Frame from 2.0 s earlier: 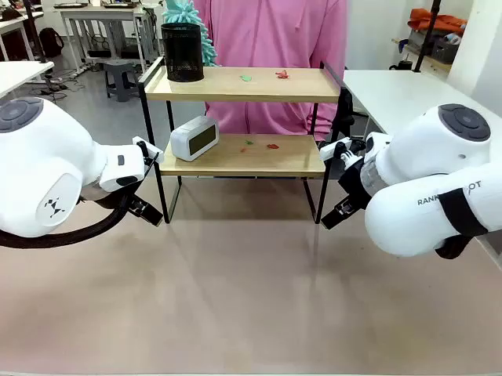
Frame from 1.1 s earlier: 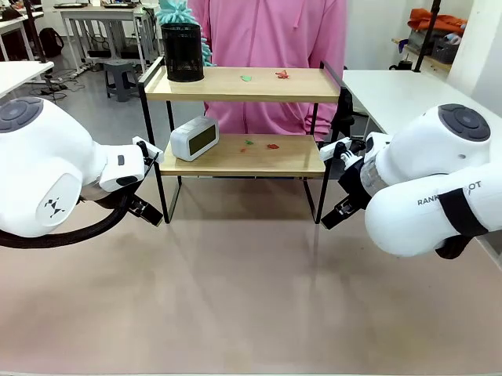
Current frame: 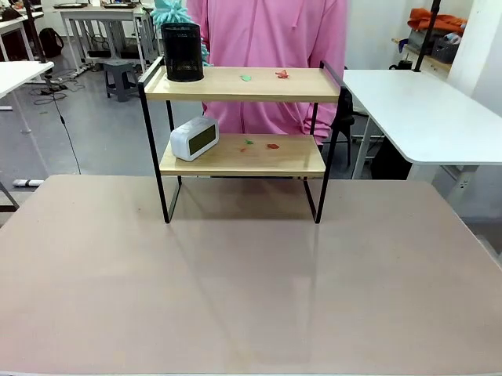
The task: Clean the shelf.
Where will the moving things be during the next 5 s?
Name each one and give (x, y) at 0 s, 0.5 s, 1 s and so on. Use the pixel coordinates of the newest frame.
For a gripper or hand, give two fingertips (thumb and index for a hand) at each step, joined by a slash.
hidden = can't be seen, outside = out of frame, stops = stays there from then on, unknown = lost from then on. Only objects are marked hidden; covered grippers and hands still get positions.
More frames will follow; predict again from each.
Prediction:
turquoise fluffy duster: (175, 24) (149, 20) (93, 69) (98, 77) (98, 79) (97, 78) (97, 78) (98, 78) (97, 79) (95, 77) (93, 75)
robot's left gripper: outside outside outside outside outside outside (29, 63)/(39, 112) (58, 64)/(70, 113) (60, 59)/(73, 108) (74, 74)/(77, 86) (76, 76)/(79, 86)

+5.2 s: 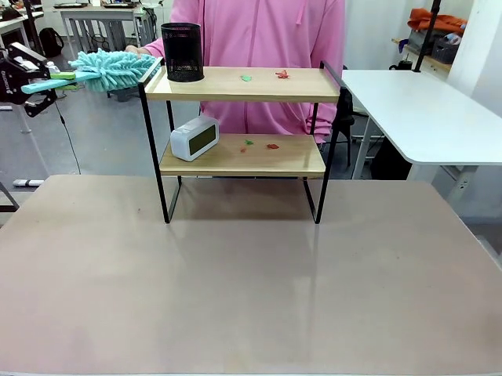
turquoise fluffy duster: (93, 74) (66, 99) (33, 132) (34, 143) (34, 153) (35, 162) (29, 151) (25, 116) (53, 26) (133, 52) (140, 49)
black mesh pen holder: (183, 52) (183, 52) (183, 52) (183, 52) (183, 52) (183, 52) (213, 44) (243, 38) (242, 45) (239, 42) (238, 40)
hand on the left: (139, 56)/(125, 52) outside outside outside outside (208, 40)/(153, 14) (233, 40)/(191, 18) (254, 34)/(239, 24) (253, 40)/(238, 32) (250, 37)/(235, 30) (249, 36)/(234, 29)
robot's left gripper: (77, 79)/(78, 85) (60, 81)/(62, 87) outside outside/(0, 199) outside outside outside outside (36, 41)/(36, 48) (106, 72)/(104, 77) (97, 64)/(95, 68)

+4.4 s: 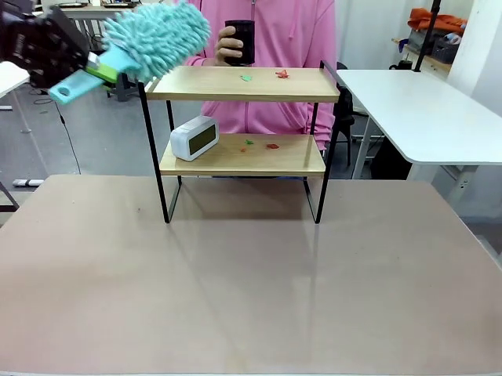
turquoise fluffy duster: (132, 53) (139, 49) (146, 45) (168, 55) (189, 64) (220, 69) (225, 74) (207, 76) (182, 54) (85, 26) (20, 69)
black mesh pen holder: (239, 42) (238, 40) (237, 38) (249, 35) (260, 31) (267, 30) (269, 30) (271, 32) (272, 32) (275, 33) (245, 34)
green paper scrap: (246, 78) (246, 78) (246, 78) (246, 78) (246, 78) (264, 80) (283, 88) hidden (298, 251) stops
red paper scrap: (281, 74) (281, 74) (281, 74) (281, 74) (281, 74) (281, 74) (299, 81) hidden (285, 241) stops
orange paper scrap: (283, 75) (283, 75) (283, 75) (283, 75) (283, 75) (283, 75) (304, 90) (304, 154) (287, 221) stops
hand on the left: (250, 38)/(235, 31) (249, 36)/(234, 29) (248, 34)/(233, 28) (259, 31)/(246, 23) (270, 27)/(259, 18) (275, 25)/(265, 16) (278, 26)/(268, 17) (280, 28)/(269, 20) (281, 29)/(270, 21) (284, 30)/(272, 20) (261, 34)/(236, 18)
robot's left gripper: (117, 79)/(115, 84) (92, 63)/(90, 68) (134, 71)/(129, 74) (159, 78)/(154, 80) (179, 84)/(174, 86) (206, 89)/(202, 91) (203, 90)/(199, 92) (151, 84)/(151, 89) (114, 72)/(117, 78) (9, 26)/(11, 30) outside

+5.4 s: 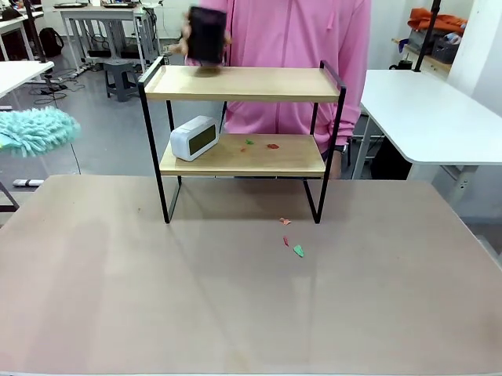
turquoise fluffy duster: (11, 137) (5, 121) (6, 122) (6, 122) (9, 124) (20, 138) (31, 165) (71, 177) (101, 185) (121, 175) (155, 163)
black mesh pen holder: (206, 35) (185, 52) stops
white digital clock: (195, 139) (195, 139) (195, 139) (215, 74) (231, 20) (230, 13) (230, 15) (248, 13) (267, 11) (277, 10) (279, 9)
hand on the left: (230, 39)/(187, 15) (210, 52)/(164, 23) (221, 133)/(179, 116) (219, 80)/(208, 72) (218, 35)/(232, 34) (222, 26)/(236, 20) (221, 29)/(234, 24) (238, 26)/(253, 20) (255, 22)/(272, 17) (266, 20)/(283, 16) (268, 19)/(284, 15)
robot's left gripper: outside outside outside outside outside outside outside (21, 223)/(21, 227) (61, 217)/(59, 221) (97, 190)/(95, 193) (157, 185)/(153, 186)

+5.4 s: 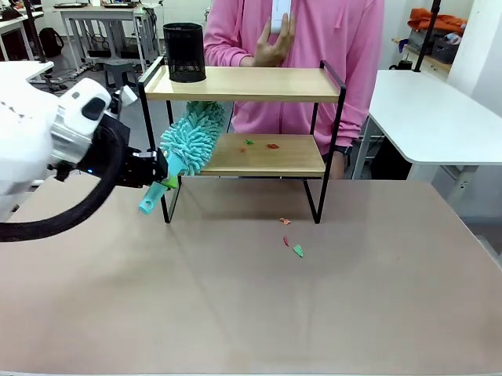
turquoise fluffy duster: (183, 154) (190, 157) (205, 157) (231, 157) (232, 163) (220, 200) (186, 202) (132, 162) (67, 101) (2, 39) (2, 69)
white digital clock: (281, 8) (283, 8) (287, 7) (292, 8) (293, 8) (293, 9) (292, 9) (290, 9) (289, 9) (288, 9) (267, 45)
small green paper scrap: (249, 142) (249, 142) (249, 142) hidden hidden (296, 239) stops
wide red paper scrap: (272, 146) (272, 146) (272, 146) (276, 146) (281, 150) (299, 234) (303, 256) stops
small orange paper scrap: (243, 150) (243, 150) (243, 150) hidden hidden (276, 237) stops
hand on the left: (270, 18)/(285, 14) (272, 17)/(288, 14) (275, 17)/(291, 14) (279, 16)/(296, 14) (281, 16)/(297, 15) (281, 16)/(297, 16) (279, 17)/(295, 17) (278, 17)/(294, 17) (277, 17)/(293, 16) (276, 16)/(292, 16) (261, 47)/(258, 48)
robot's left gripper: (176, 184)/(172, 186) (183, 195)/(178, 196) (200, 189)/(195, 190) (223, 187)/(218, 187) (217, 195)/(212, 195) (193, 215)/(190, 215) (141, 219)/(140, 220) (30, 195)/(31, 196) outside outside outside

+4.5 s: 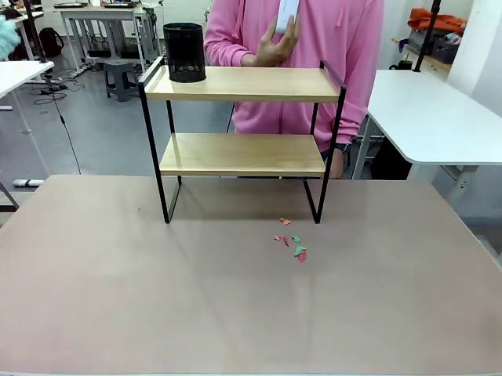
turquoise fluffy duster: (2, 39) (2, 69) (3, 100) (4, 124) hidden hidden (51, 70) (116, 155) (123, 196) (137, 227) (142, 233)
white digital clock: (288, 9) (267, 45) (246, 82) (226, 114) (206, 128) (194, 136) (194, 136) hidden (194, 136) stops
hand on the left: (276, 16)/(292, 16) (261, 47)/(258, 48) (246, 79)/(225, 81) (232, 106)/(196, 108) (225, 117)/(182, 113) (227, 127)/(195, 125) (231, 137)/(222, 143) outside outside outside outside
robot's left gripper: outside outside outside outside outside outside outside outside outside (1, 239)/(7, 247) (5, 241)/(11, 249)
robot's right gripper: outside outside outside outside outside outside outside (380, 114)/(403, 76) (351, 133)/(364, 99) (311, 177)/(314, 145) (280, 221)/(286, 189)

